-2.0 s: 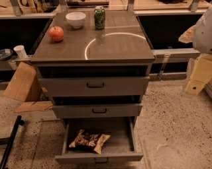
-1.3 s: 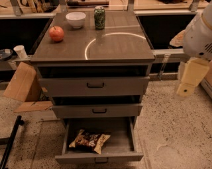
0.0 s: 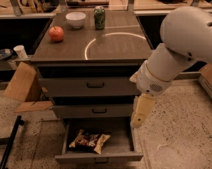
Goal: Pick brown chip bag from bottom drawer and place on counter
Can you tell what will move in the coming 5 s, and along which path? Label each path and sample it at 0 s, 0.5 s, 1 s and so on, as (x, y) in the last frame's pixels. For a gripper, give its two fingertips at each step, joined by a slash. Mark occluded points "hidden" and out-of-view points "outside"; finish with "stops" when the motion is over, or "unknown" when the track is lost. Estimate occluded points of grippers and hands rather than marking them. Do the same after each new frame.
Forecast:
robot gripper with yellow fingers: (135, 127)/(130, 79) (129, 139)/(127, 98) (124, 152)/(124, 117) (119, 154)/(120, 121) (114, 156)/(116, 124) (108, 153)/(111, 125) (102, 152)/(106, 126) (98, 152)/(103, 128) (95, 152)/(100, 130) (92, 152)/(98, 132) (92, 152)/(98, 134)

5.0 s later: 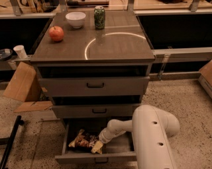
brown chip bag: (89, 141) (87, 142) (89, 144) (92, 142) (98, 137) (99, 136) (99, 137) (97, 129) (98, 121) (96, 99) (98, 76)
robot gripper with yellow fingers: (92, 152)/(98, 134) (94, 147)/(96, 139) (96, 142)/(96, 140) (99, 140)/(99, 137) (106, 134)/(106, 132) (107, 134)/(107, 131) (108, 132)/(108, 129) (110, 121)/(109, 117) (112, 113)/(112, 109) (113, 90)/(112, 85) (118, 66)/(117, 62)

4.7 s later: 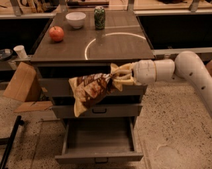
brown chip bag: (94, 88) (99, 69) (104, 54) (108, 40) (113, 26) (116, 27) (119, 28) (119, 29) stops
robot gripper with yellow fingers: (113, 79)/(112, 74) (121, 60)/(120, 55) (125, 45)/(125, 40) (127, 32)/(128, 27) (130, 19)/(131, 14) (131, 21)/(132, 16) (132, 23)/(133, 18) (132, 25)/(133, 20) (129, 29)/(136, 17) (126, 35)/(141, 12) (124, 41)/(146, 7)

